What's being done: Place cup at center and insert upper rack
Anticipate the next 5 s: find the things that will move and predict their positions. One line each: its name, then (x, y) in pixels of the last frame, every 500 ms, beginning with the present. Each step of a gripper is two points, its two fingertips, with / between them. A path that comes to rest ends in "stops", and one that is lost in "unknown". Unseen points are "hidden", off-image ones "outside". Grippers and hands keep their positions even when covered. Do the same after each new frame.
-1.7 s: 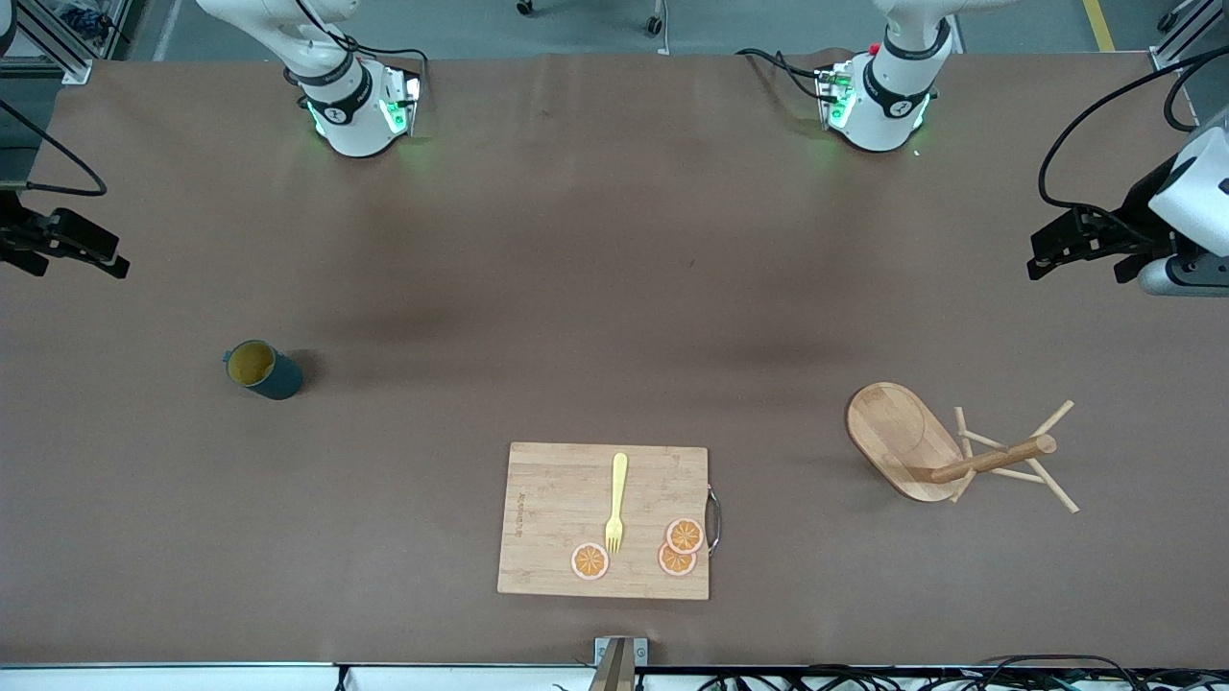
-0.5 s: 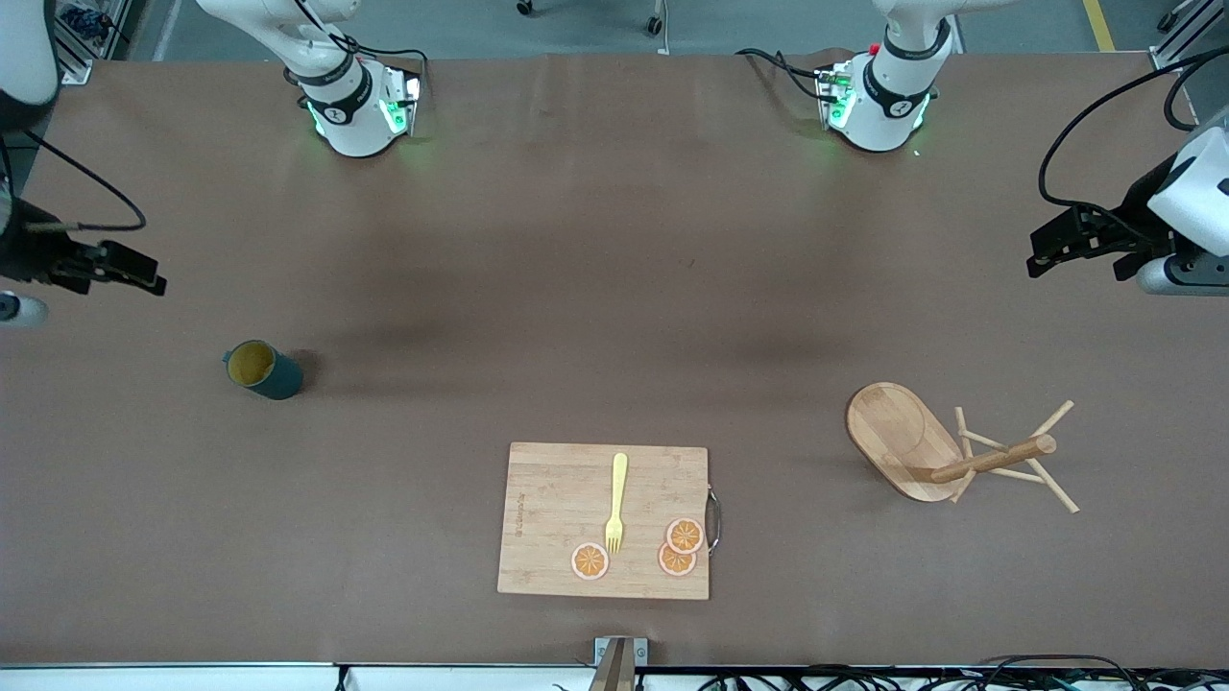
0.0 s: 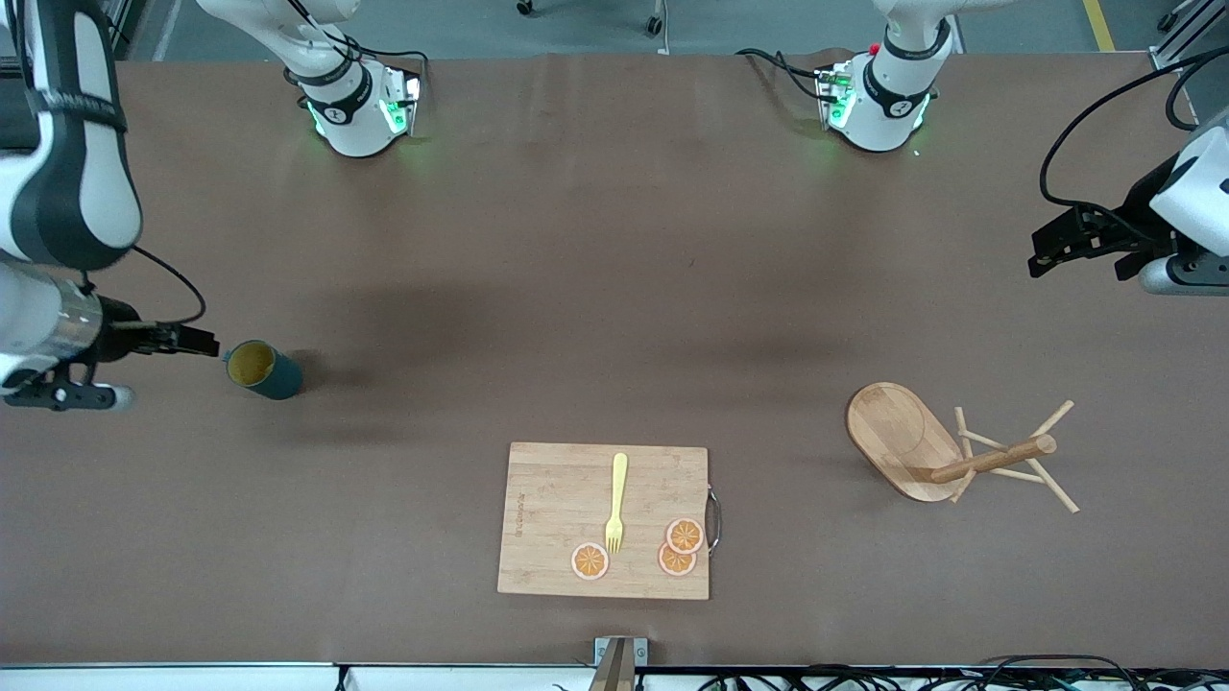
teal mug with yellow interior: (263, 369) (263, 369) (264, 369) (266, 370) (273, 367) (344, 357) (463, 340) (563, 317) (649, 296) (672, 291) (676, 290)
robot's left gripper: (1034, 271)/(1113, 274) (1034, 271)/(1114, 273) (1034, 271)/(1114, 273) (1034, 271)/(1114, 273) (1035, 271)/(1115, 273) (1034, 270)/(1114, 273) (1034, 270)/(1114, 273) (1027, 269)/(1108, 273) (953, 255)/(1033, 269) (913, 247)/(990, 258) (911, 246)/(988, 257)
robot's right gripper: (153, 347)/(214, 349) (212, 369)/(265, 371) (232, 363)/(283, 366) (260, 366)/(288, 367) (274, 365)/(276, 365) (339, 357)/(341, 356) (474, 324)/(476, 323) (619, 291)/(622, 291) (664, 283)/(666, 284) (691, 281)/(694, 282) (694, 281)/(696, 281)

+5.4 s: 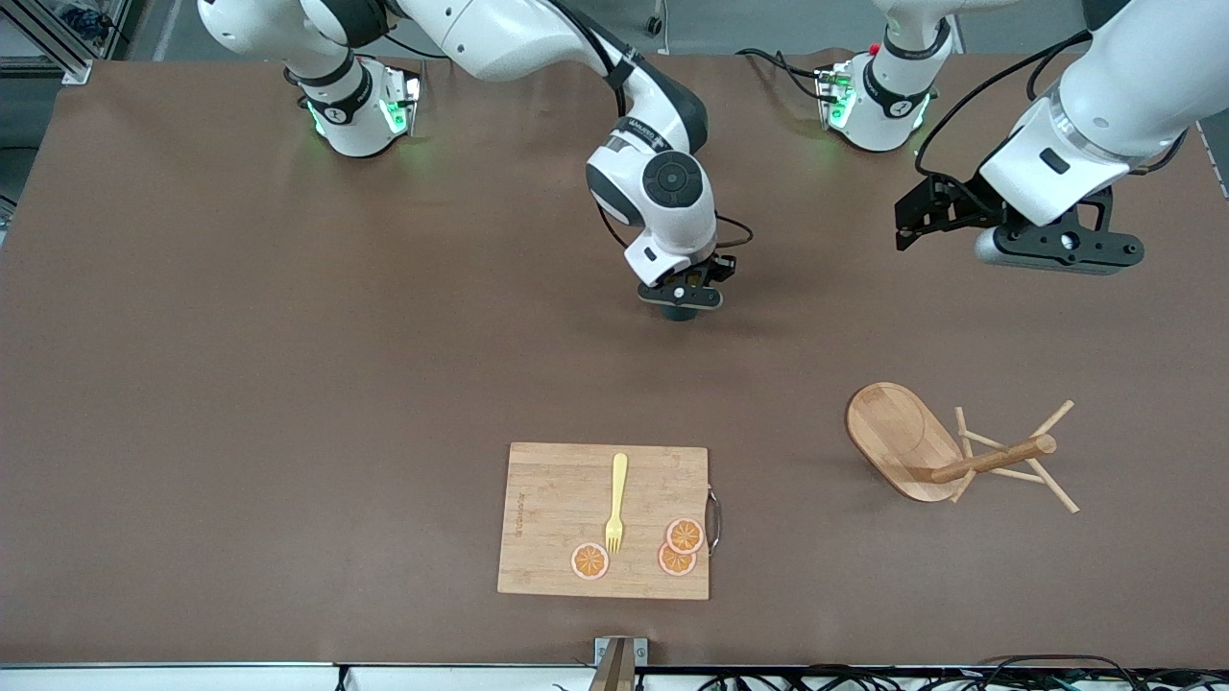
robot's left gripper: (901, 244)/(977, 253) (896, 242)/(972, 251) (859, 231)/(935, 238) (820, 215)/(895, 222) (705, 168)/(778, 170) (614, 153)/(679, 146) (583, 169)/(640, 160) (571, 206)/(622, 199) (587, 223)/(636, 216) (600, 233)/(649, 223) (608, 243)/(656, 234)
robot's right gripper: (687, 278)/(705, 280) (679, 274)/(729, 279) (629, 293)/(686, 305) (394, 319)/(461, 339) (206, 361)/(279, 369) (120, 358)/(195, 365) (51, 335)/(126, 341) (27, 328)/(102, 330) (41, 313)/(118, 314) (58, 285)/(133, 287) (69, 282)/(142, 283)

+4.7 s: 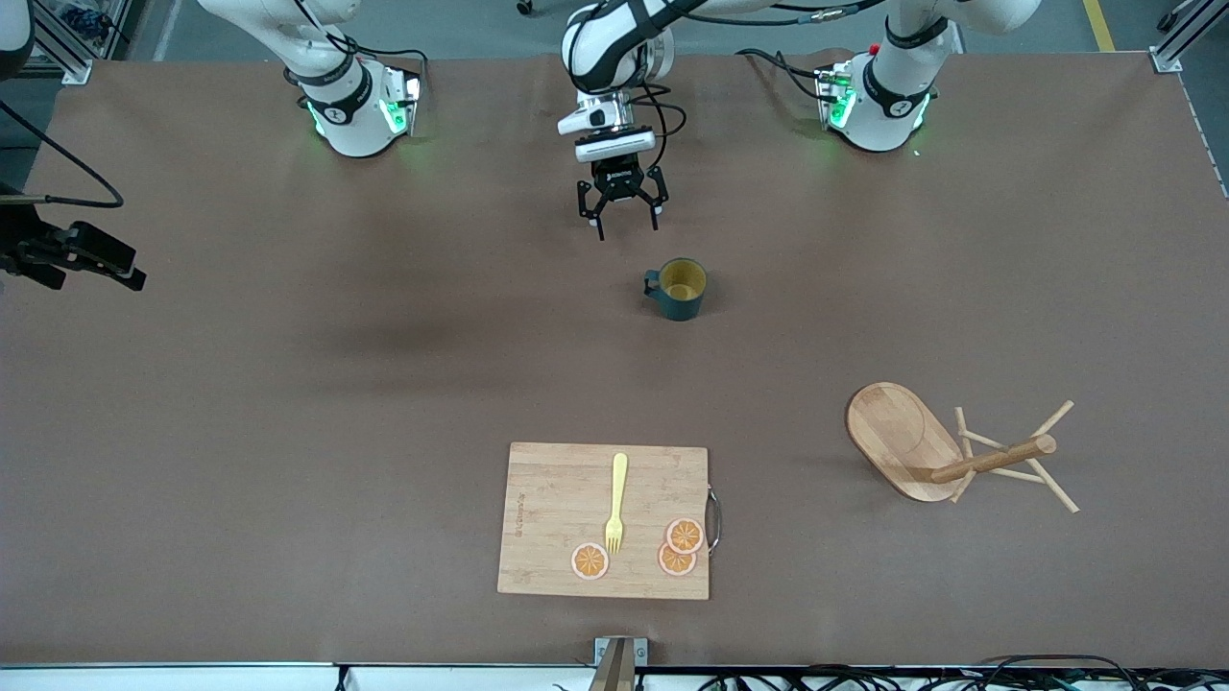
teal mug with yellow interior: (676, 290) (676, 290) (676, 290) (676, 290) (676, 290) (676, 290) (676, 290) (671, 288) (661, 288) (643, 278) (641, 273)
robot's left gripper: (605, 239)/(654, 230) (607, 248)/(654, 241) (614, 267)/(658, 262) (606, 273)/(648, 270) (610, 281)/(649, 278) (612, 290)/(652, 287) (612, 298)/(650, 296) (621, 301)/(643, 300) (629, 302)/(632, 302) (610, 298)/(612, 298) (596, 287)/(599, 286)

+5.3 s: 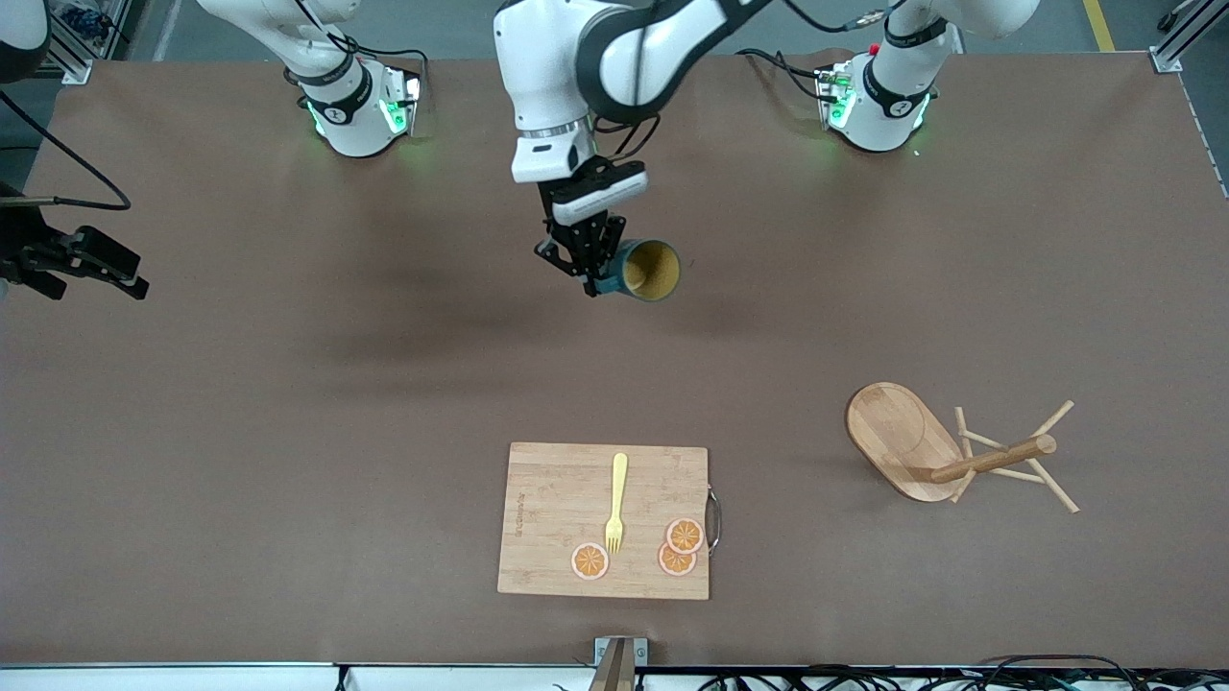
teal mug with yellow interior: (641, 271) (717, 317) (794, 385) (858, 439) (904, 446) (903, 434) (895, 415) (904, 419) (918, 421) (935, 426) (947, 431)
robot's left gripper: (593, 293)/(595, 292) (667, 347)/(669, 345) (775, 433)/(774, 430) (863, 490)/(861, 487) (940, 494)/(937, 492) (913, 479)/(911, 477) (894, 459)/(893, 456) (901, 465)/(900, 462) (925, 468)/(924, 466) (941, 472)/(939, 469) (958, 478)/(956, 475)

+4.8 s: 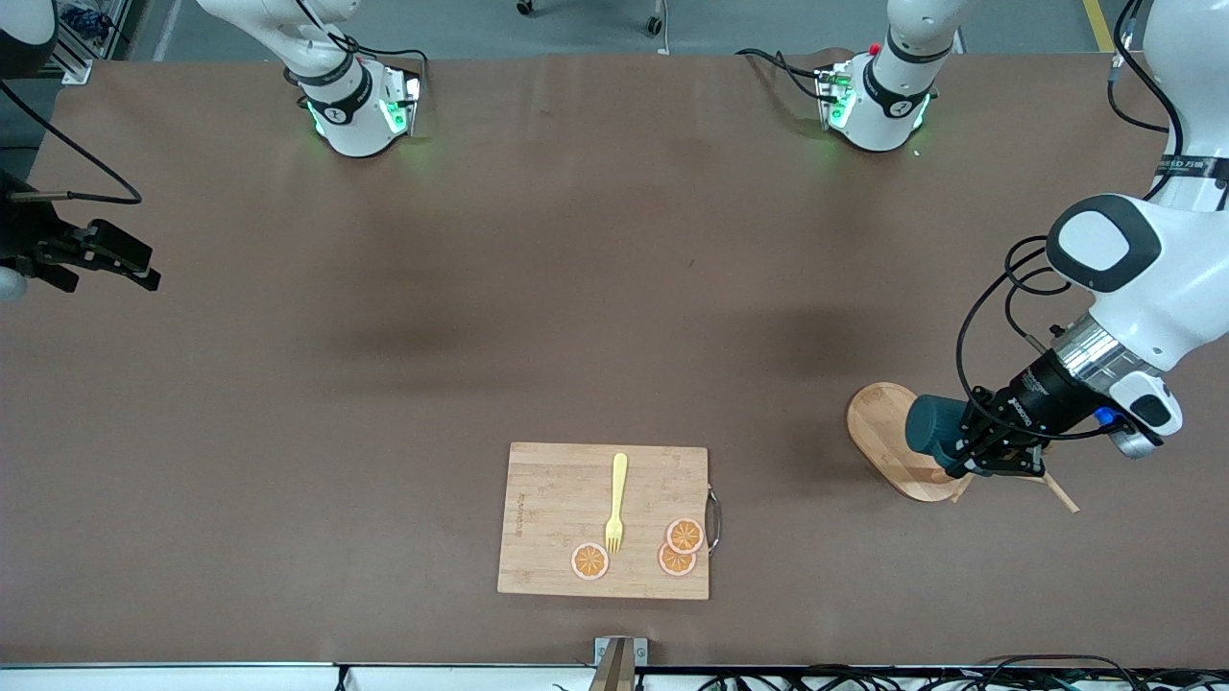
robot's left gripper: (952, 475)/(951, 472) (965, 482)/(962, 478) (980, 492)/(970, 476) (1022, 505)/(987, 450) (1018, 428)/(1029, 383) (1031, 365)/(1089, 342) (1056, 289)/(1132, 280) (1073, 255)/(1153, 247) (1074, 241)/(1156, 235) (1076, 244)/(1159, 238) (1086, 256)/(1169, 250)

